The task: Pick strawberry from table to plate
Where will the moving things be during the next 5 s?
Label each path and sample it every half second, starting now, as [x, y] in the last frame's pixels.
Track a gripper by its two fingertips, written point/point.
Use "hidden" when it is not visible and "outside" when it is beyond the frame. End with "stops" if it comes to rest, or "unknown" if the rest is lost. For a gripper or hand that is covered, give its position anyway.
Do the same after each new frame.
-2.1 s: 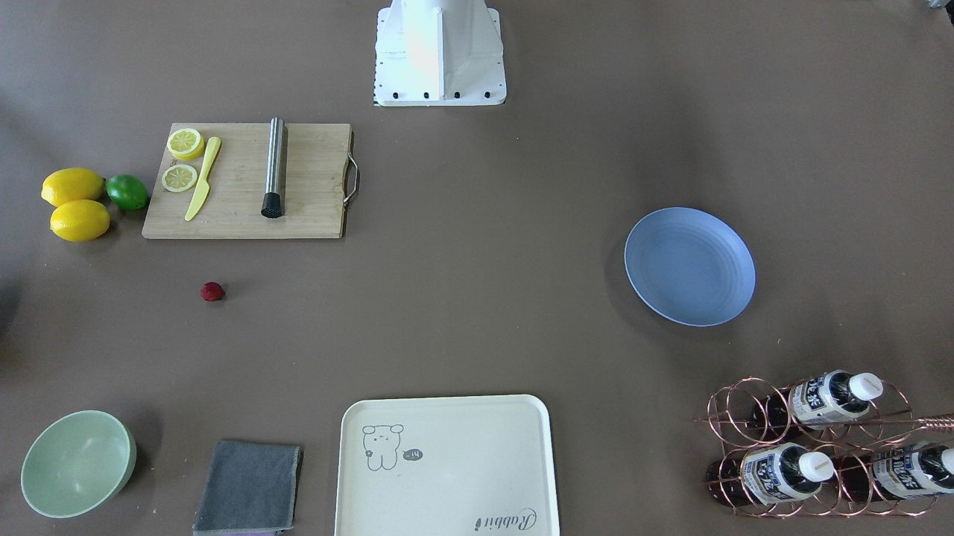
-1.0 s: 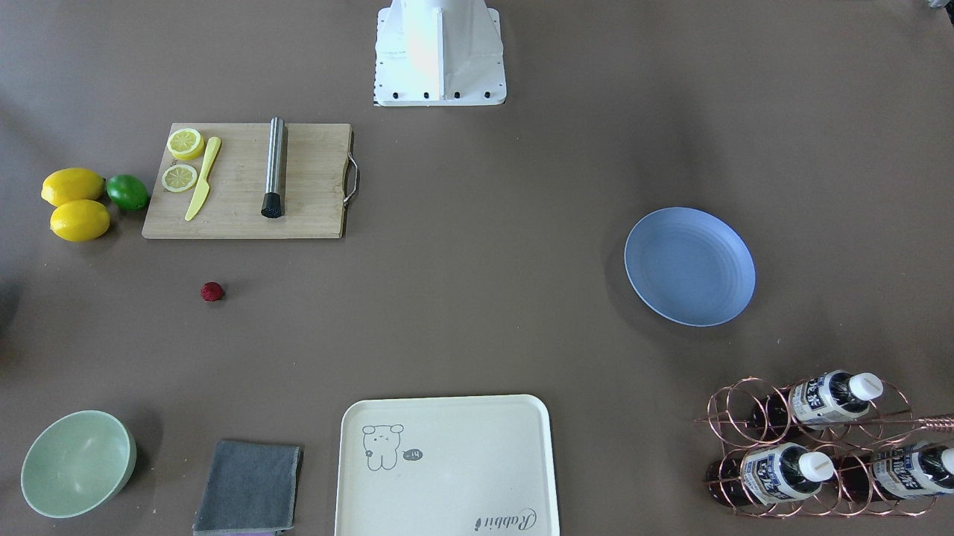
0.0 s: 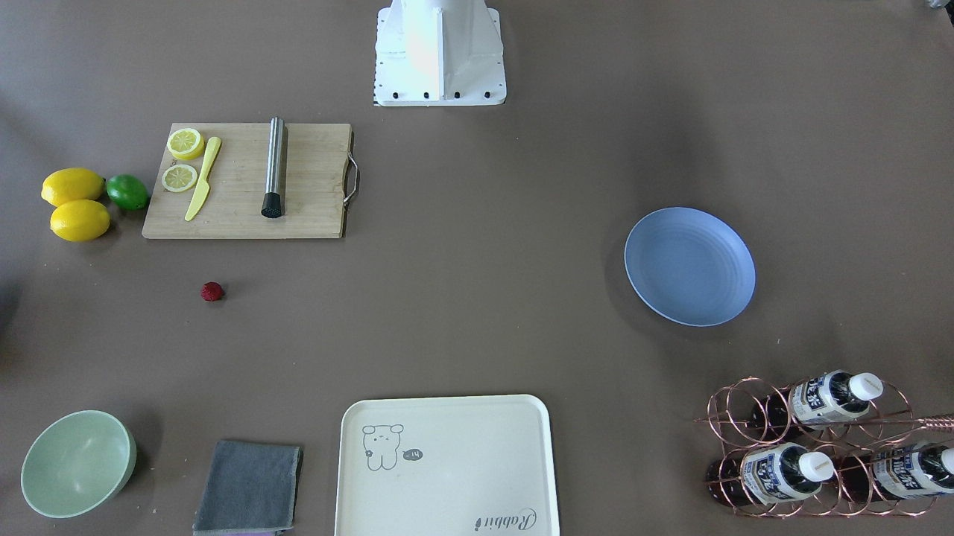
blue plate: [689, 266] [689, 266] [689, 266] [689, 266] [689, 266] [689, 266] [688, 266] [675, 260] [639, 262] [559, 275] [485, 276]
robot's left gripper: outside outside outside/[911, 183] [872, 245]/[821, 228] [804, 255]/[755, 241] [775, 275]/[731, 258] [755, 280]/[730, 270] [741, 275]/[739, 275] [706, 274]/[704, 273] [618, 289]/[616, 289] [549, 286]/[547, 286]

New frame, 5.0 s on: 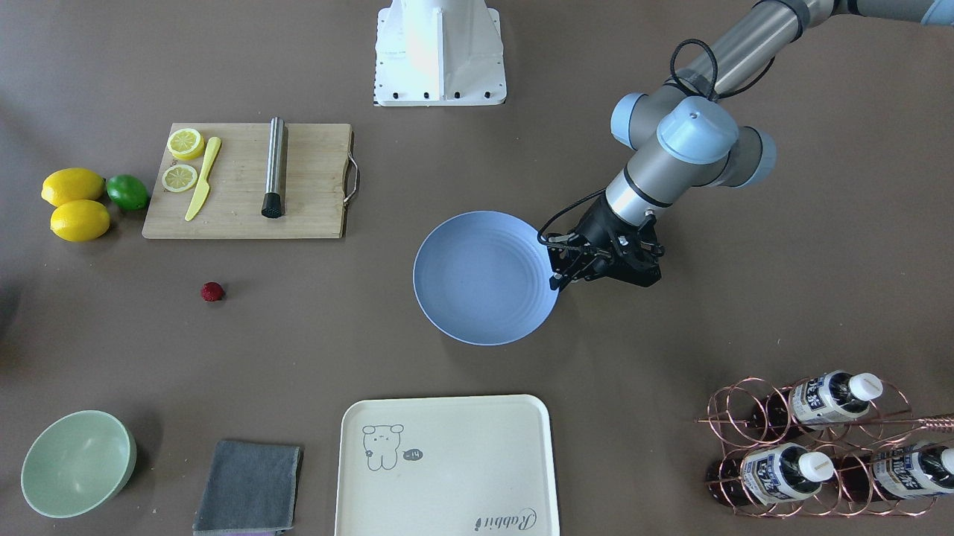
blue plate: [486, 277] [469, 270] [457, 265] stops
robot's left gripper: [553, 287]/[550, 287] [527, 279]/[525, 279] [519, 273]/[517, 273] [542, 274]/[504, 262] [640, 279]/[590, 264] [838, 286]/[779, 265] outside outside outside outside outside
robot's right gripper: outside outside outside outside outside [106, 311]/[31, 317] [190, 308]/[124, 312] [213, 299]/[154, 304] [228, 291]/[175, 295] [237, 290]/[191, 293] [232, 291]/[213, 292]

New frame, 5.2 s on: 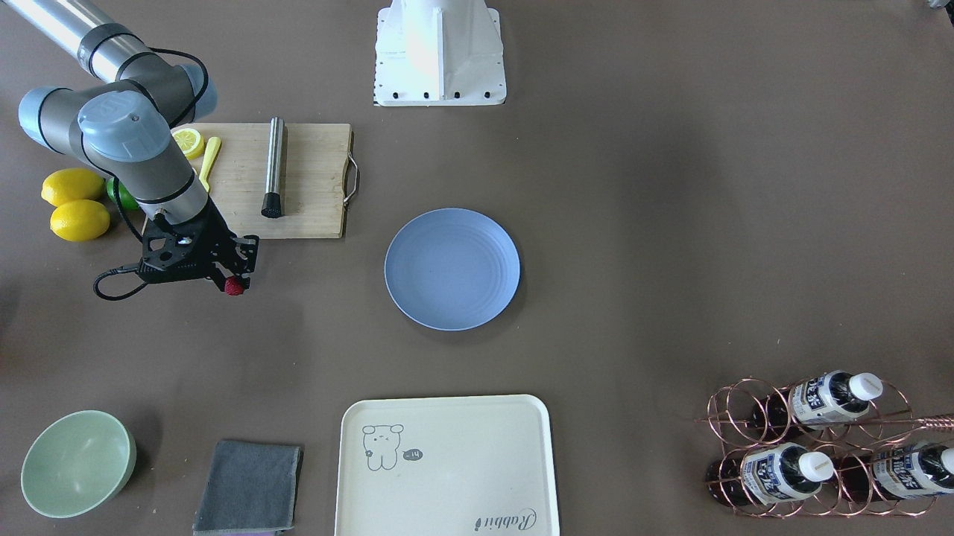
red strawberry: [234, 284] [308, 274] [373, 266] [433, 260] [457, 260] stops
robot's right gripper: [244, 287]/[225, 289] [312, 279]/[293, 279] [398, 260]/[379, 258] [463, 264]/[445, 261] [464, 263]/[447, 259] [461, 266]/[444, 263] [473, 272]/[426, 262] [439, 294]/[384, 282] [277, 321]/[211, 319] [62, 315]/outside outside

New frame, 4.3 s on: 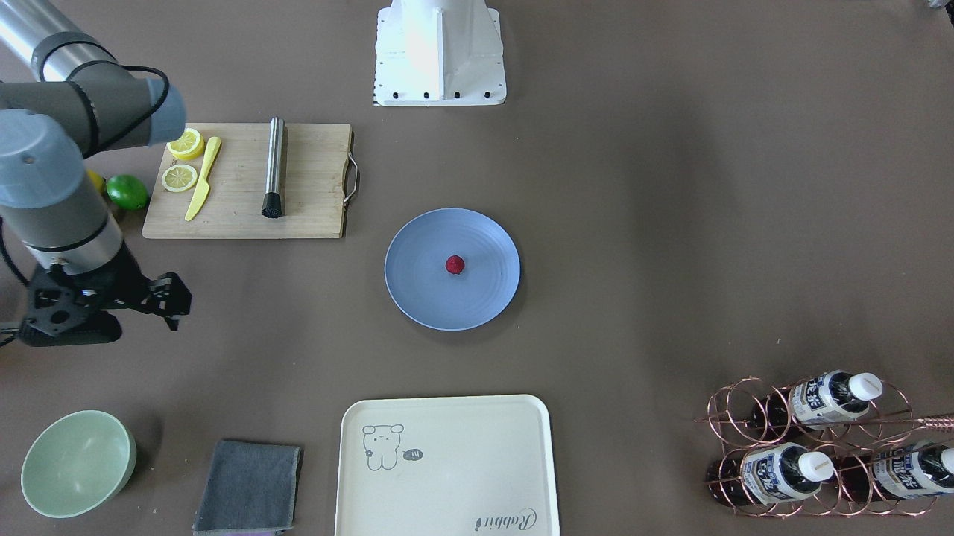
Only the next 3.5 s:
robot's right gripper: [170, 325]/[97, 329] outside outside outside outside outside stops

